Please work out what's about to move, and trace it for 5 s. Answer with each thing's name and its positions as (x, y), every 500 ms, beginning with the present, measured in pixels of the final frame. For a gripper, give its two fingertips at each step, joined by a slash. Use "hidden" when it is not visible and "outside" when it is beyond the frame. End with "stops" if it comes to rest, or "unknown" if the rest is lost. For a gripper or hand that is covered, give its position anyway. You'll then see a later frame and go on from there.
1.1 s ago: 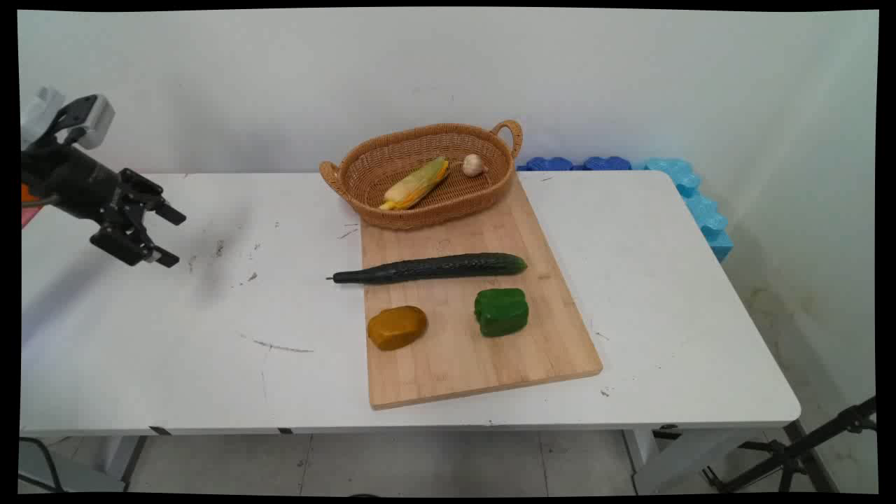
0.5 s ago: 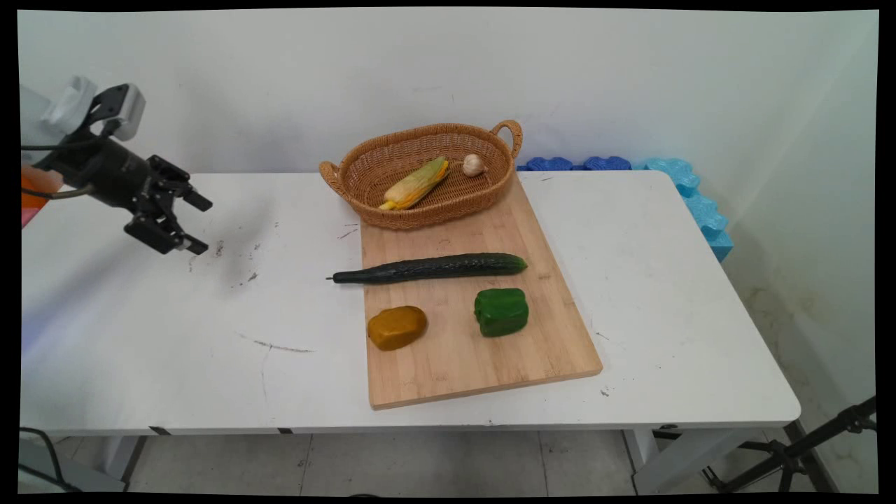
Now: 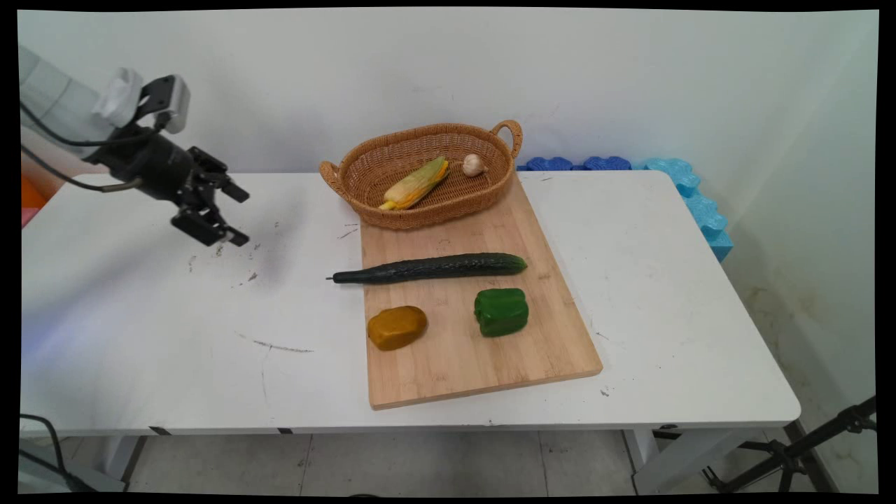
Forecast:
dark green cucumber: (431, 267) (431, 267) (431, 267) (431, 267) (431, 267) (431, 267) (431, 267) (431, 267) (434, 256) (437, 244) (442, 216)
black robot gripper: (245, 242)/(248, 197) (297, 246)/(295, 201) (349, 249)/(342, 204) (395, 255)/(385, 210) (418, 268)/(413, 224) (432, 280)/(429, 234) (436, 280)/(434, 244) (438, 277)/(437, 254) (441, 265)/(439, 244) (443, 252)/(442, 232) (448, 223)/(446, 204)

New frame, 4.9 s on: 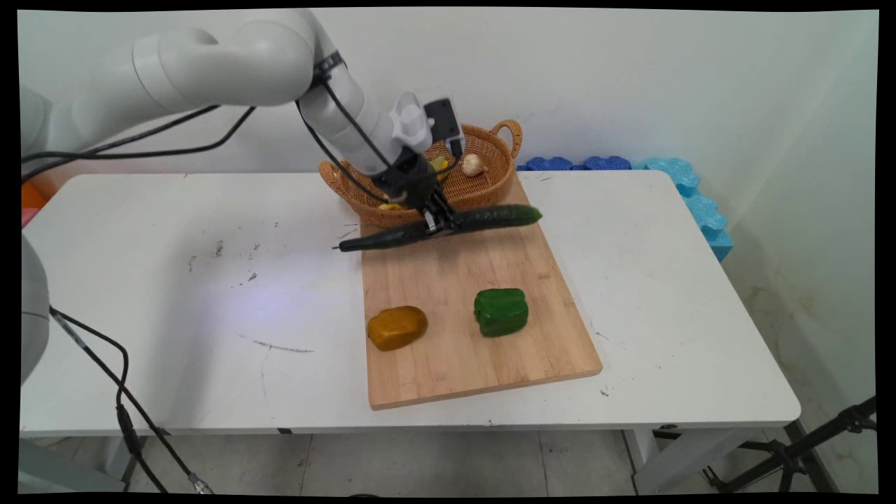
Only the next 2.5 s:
dark green cucumber: (441, 225) (442, 191) (440, 161) (434, 139) (426, 129) (417, 136)
black robot gripper: (447, 232)/(445, 214) (450, 196)/(447, 178) (448, 165)/(444, 149) (441, 143)/(437, 128) (431, 134)/(428, 120) (421, 142)/(419, 127)

